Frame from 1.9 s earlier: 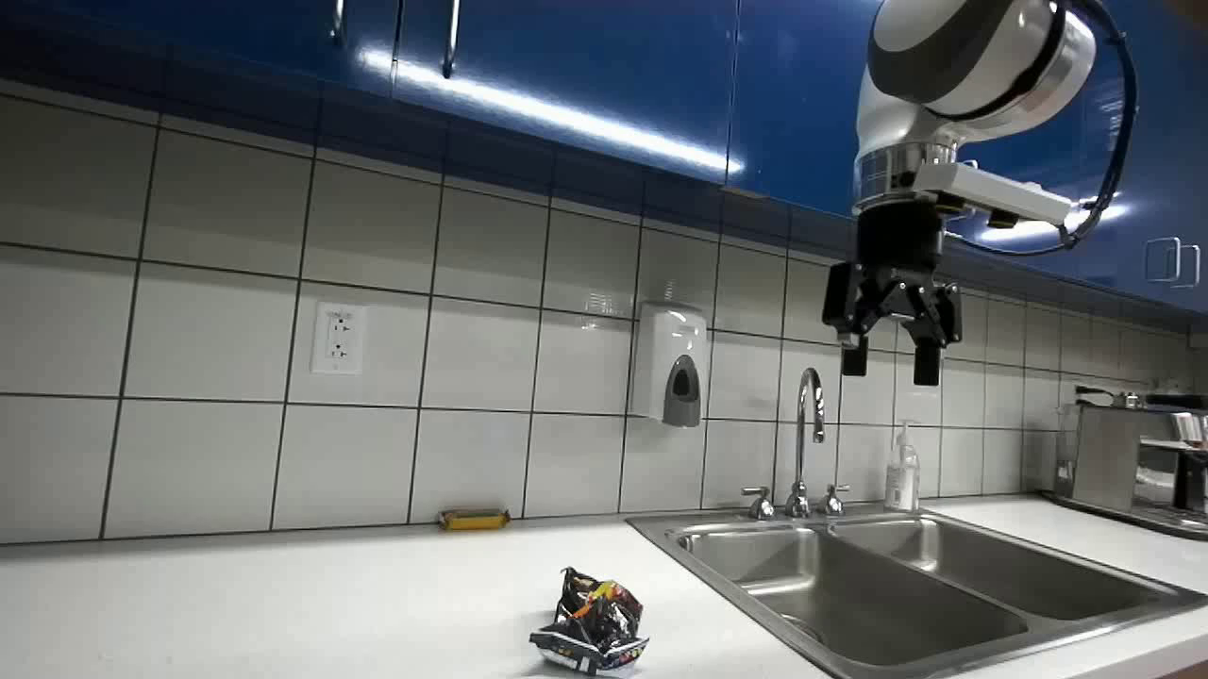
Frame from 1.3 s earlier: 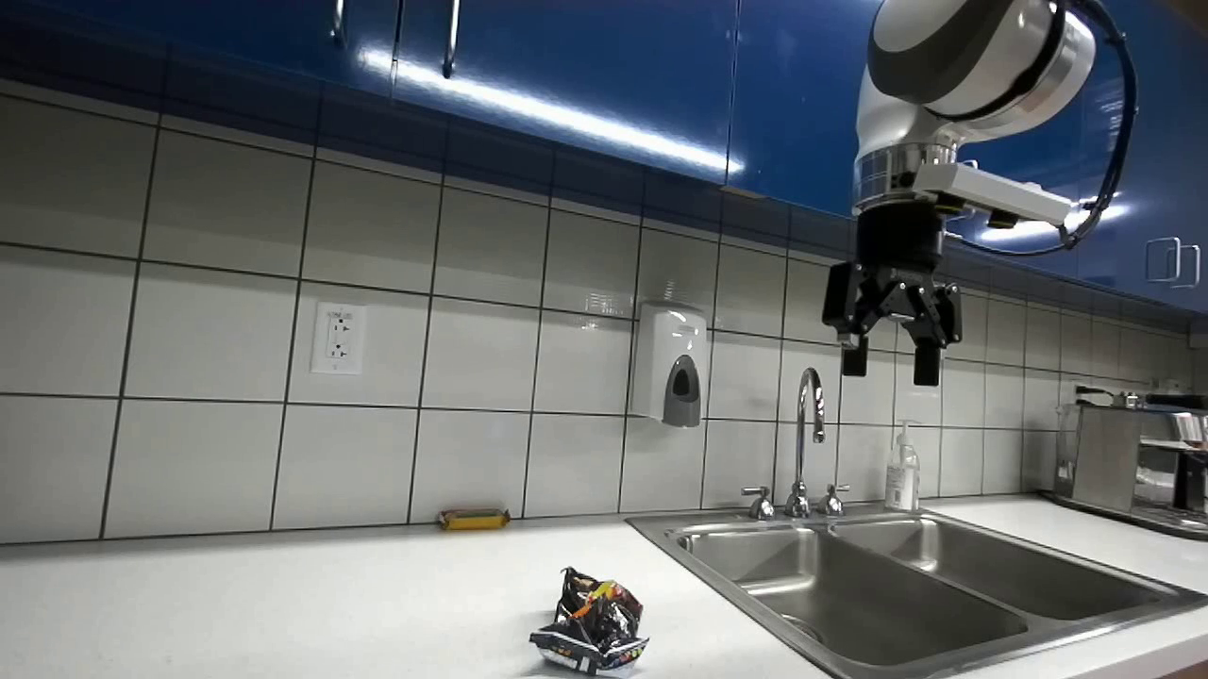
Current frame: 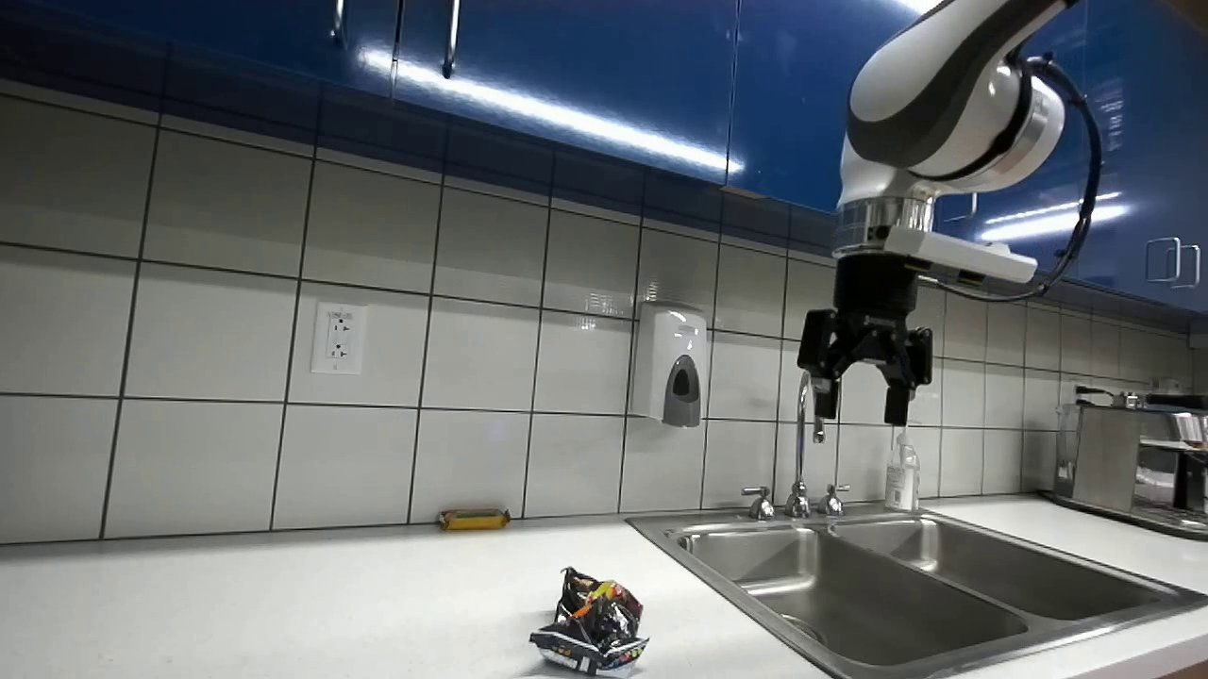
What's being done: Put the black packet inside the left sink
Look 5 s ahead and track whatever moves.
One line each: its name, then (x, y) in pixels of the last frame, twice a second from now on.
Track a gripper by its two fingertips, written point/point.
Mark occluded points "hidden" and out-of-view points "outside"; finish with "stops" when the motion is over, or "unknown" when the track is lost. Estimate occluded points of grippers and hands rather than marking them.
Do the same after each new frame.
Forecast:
gripper: (890, 424)/(829, 419) (839, 476)/(783, 475) (772, 496)/(715, 496) (718, 514)/(659, 511) (682, 539)/(619, 536) (652, 560)/(583, 553) (643, 584)/(569, 577) (641, 601)/(567, 595) stops

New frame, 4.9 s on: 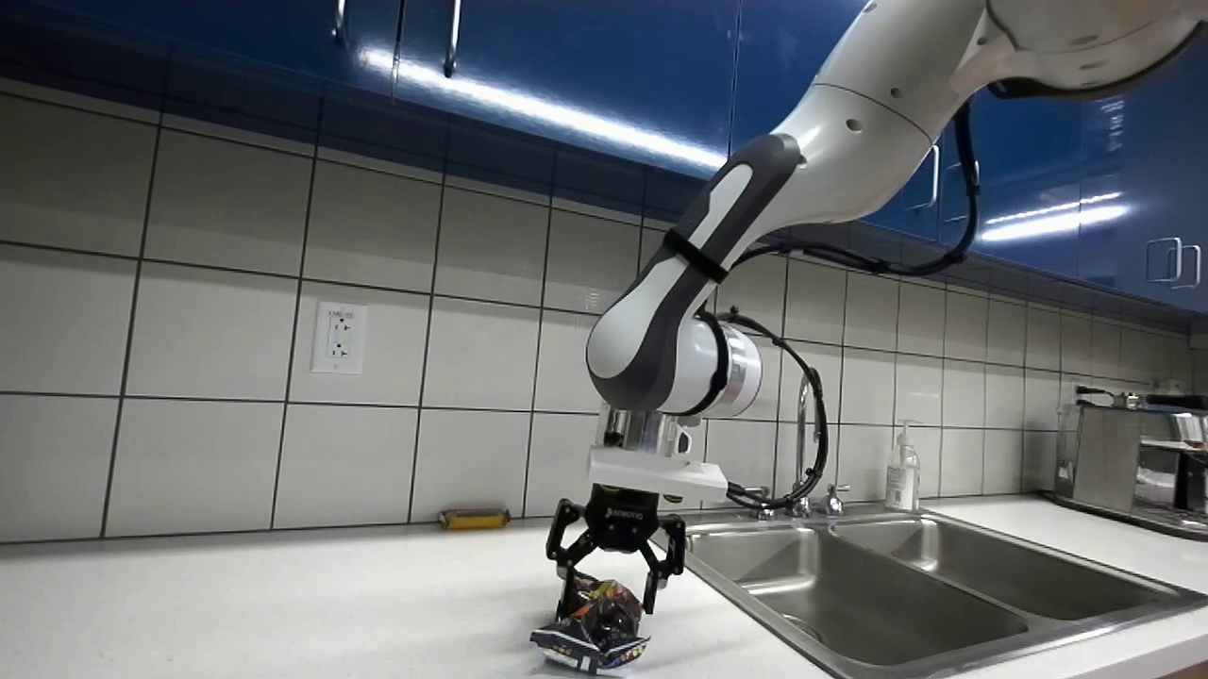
black snack packet: (591, 624) (591, 624) (589, 624) (596, 623) (616, 586) (680, 577) (751, 573) (820, 574) (863, 588) (892, 616) (874, 631)
gripper: (644, 608)/(569, 603) (641, 613)/(569, 608) (613, 615)/(584, 613) (597, 615)/(597, 615) (616, 580)/(615, 580) (675, 552)/(674, 552) (754, 565)/(753, 565) (821, 567)/(821, 567) (865, 582)/(865, 582) (893, 610)/(892, 610) (882, 622)/(881, 622)

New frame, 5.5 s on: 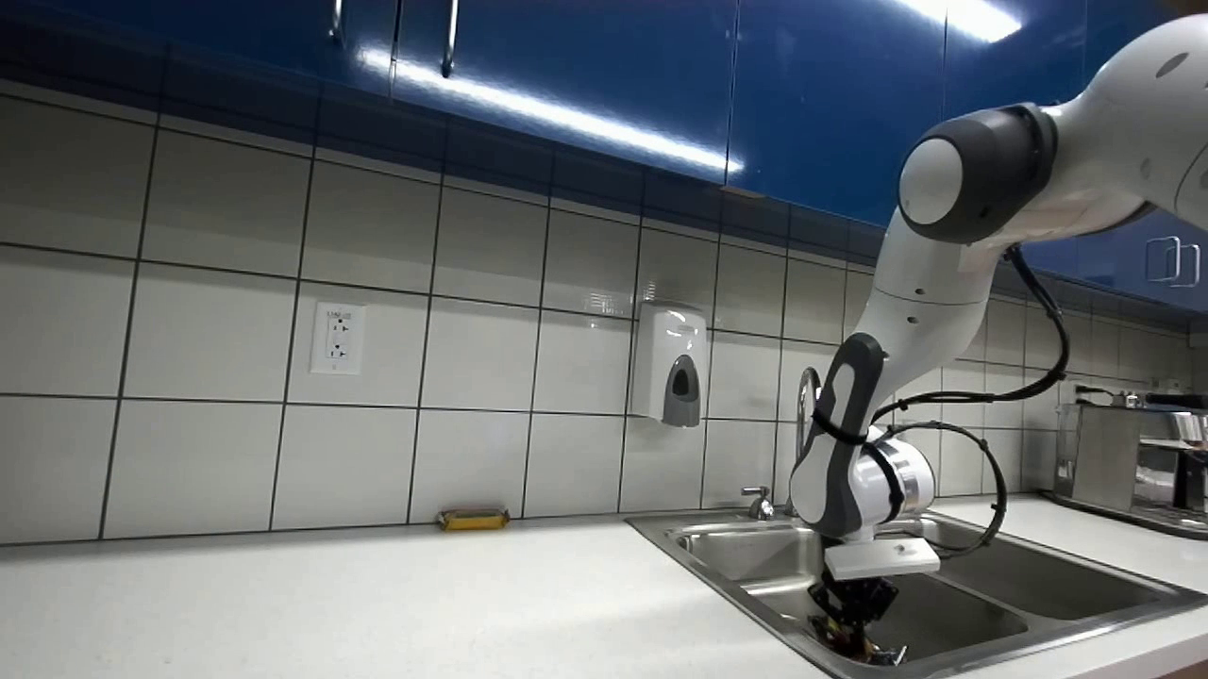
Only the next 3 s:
gripper: (859, 645)/(859, 646) (847, 648)/(844, 648) (848, 622)/(813, 628) (826, 568)/(775, 575) (811, 544)/(756, 549) (793, 553)/(733, 557) (772, 563)/(707, 566)

